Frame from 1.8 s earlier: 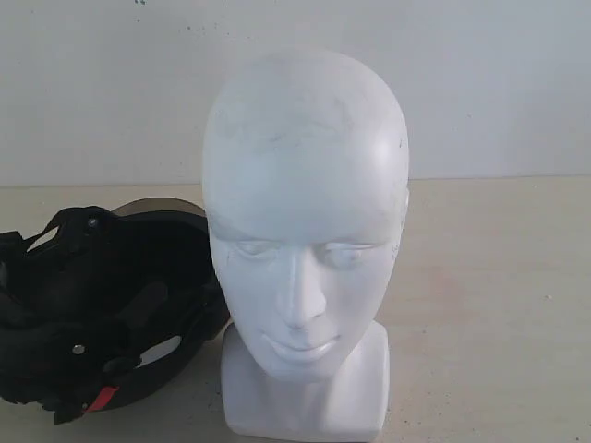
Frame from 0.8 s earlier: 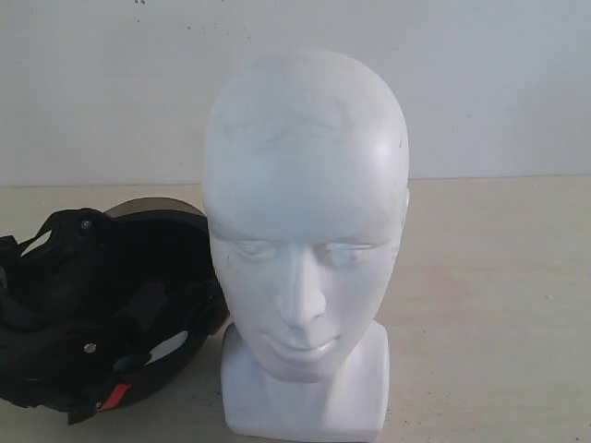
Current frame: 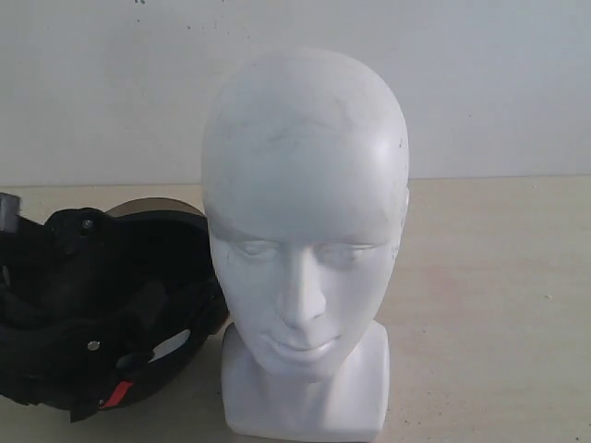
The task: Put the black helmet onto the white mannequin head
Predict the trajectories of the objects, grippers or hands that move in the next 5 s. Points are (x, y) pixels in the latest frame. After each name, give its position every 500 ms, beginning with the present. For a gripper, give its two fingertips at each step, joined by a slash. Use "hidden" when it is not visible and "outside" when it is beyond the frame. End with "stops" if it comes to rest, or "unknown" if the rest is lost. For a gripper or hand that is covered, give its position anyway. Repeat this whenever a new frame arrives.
black helmet with tinted visor: (104, 305) (104, 305) (98, 308) (94, 310) (90, 312) (81, 313) (71, 312) (75, 307) (73, 299) (67, 298) (62, 297)
left gripper: (61, 254)/(23, 303) (61, 286)/(39, 321) (33, 323)/(11, 349) outside outside outside (70, 323)/(44, 349) outside outside outside (139, 258)/(115, 309)

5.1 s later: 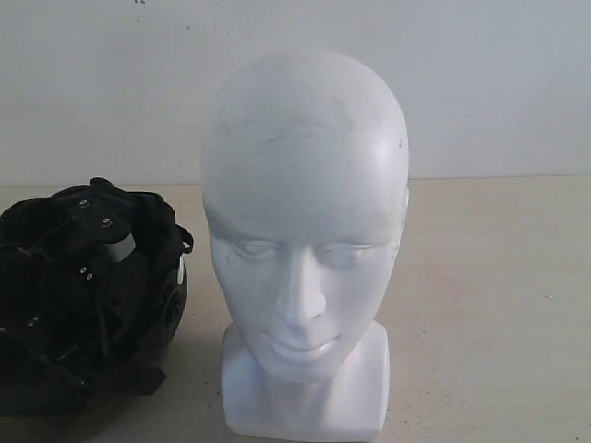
black helmet with tinted visor: (61, 297) (66, 296) (70, 296) (68, 295) (61, 294) (55, 292) (40, 272) (14, 224) (0, 196) hidden (0, 46)
left gripper: (139, 258)/(115, 309) (142, 253)/(121, 301) (145, 247)/(127, 294) (153, 256)/(135, 296) (144, 249)/(127, 285) (122, 225)/(108, 260) (109, 210)/(97, 245) outside outside outside outside

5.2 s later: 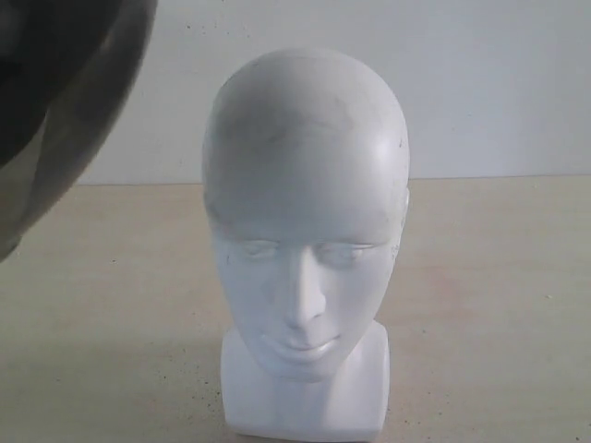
black helmet with tinted visor: (0, 46) (120, 0) hidden (367, 0) (374, 0) (369, 3) (346, 17) (328, 33) (315, 47) (306, 54) (299, 64)
left gripper: outside outside outside outside outside outside (203, 0)/(231, 0) (193, 0)/(222, 16) (179, 0)/(210, 38) (165, 0)/(199, 62) (152, 0)/(187, 92)

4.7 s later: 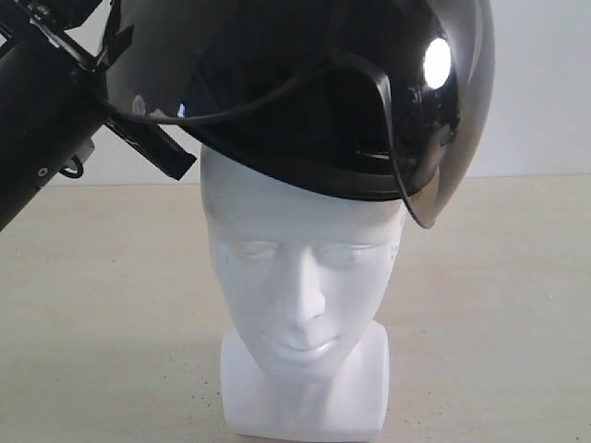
black helmet with tinted visor: (302, 57) (297, 68) (293, 87) (289, 112) (288, 120) (286, 128) (285, 133) (290, 135) (299, 138) (303, 139) (306, 140)
left gripper: (159, 0)/(194, 74) (148, 0)/(183, 103) (140, 25)/(173, 139) (135, 62)/(164, 176) (133, 79)/(158, 188) (131, 96)/(151, 200) (129, 106)/(148, 208) (130, 121)/(148, 219) (129, 139)/(152, 230) (136, 150)/(156, 238) (135, 201)/(161, 278)

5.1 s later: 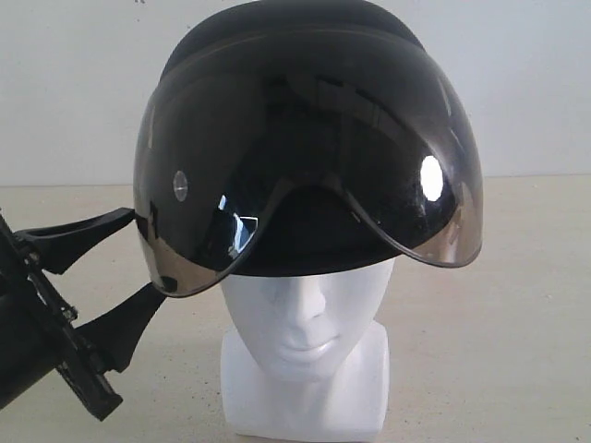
left gripper: (134, 213)/(163, 287) (85, 226)/(111, 278) (55, 234)/(79, 272) outside outside outside outside outside (96, 0)/(96, 0) (117, 0)/(116, 0) (150, 14)/(149, 28)
right gripper: outside outside outside outside outside outside outside outside outside (449, 0)/(450, 0) (416, 4)/(418, 18)

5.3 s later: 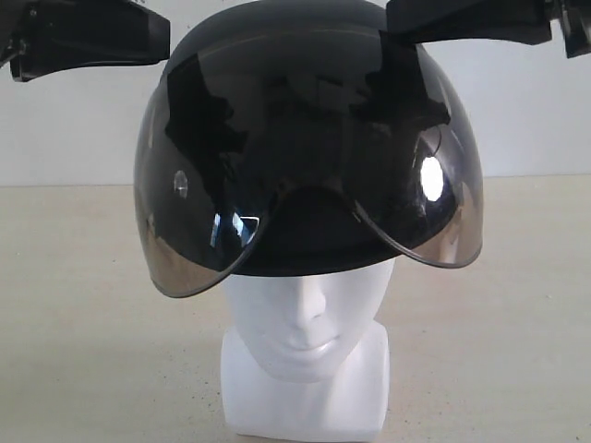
black helmet with tinted visor: (307, 140) (309, 145) (307, 151) (303, 163) (306, 171) (306, 180) (303, 186) (302, 188) (303, 187) (307, 185) (311, 183)
left gripper: (169, 26)/(168, 54) (188, 52)/(185, 78) (190, 61)/(187, 86) (191, 91)/(188, 116) (194, 141)/(190, 167) (179, 156)/(175, 183) (148, 109)/(144, 135) (150, 125)/(146, 144) (151, 140)/(148, 157) (152, 149)/(149, 168) (153, 157)/(150, 178)
right gripper: (387, 8)/(389, 34) (393, 24)/(396, 48) (393, 44)/(397, 68) (379, 87)/(383, 111) (399, 162)/(407, 186) (426, 202)/(435, 226) (476, 154)/(482, 177) (485, 155)/(489, 176) (474, 149)/(478, 169) (468, 133)/(472, 153) (461, 117)/(465, 137)

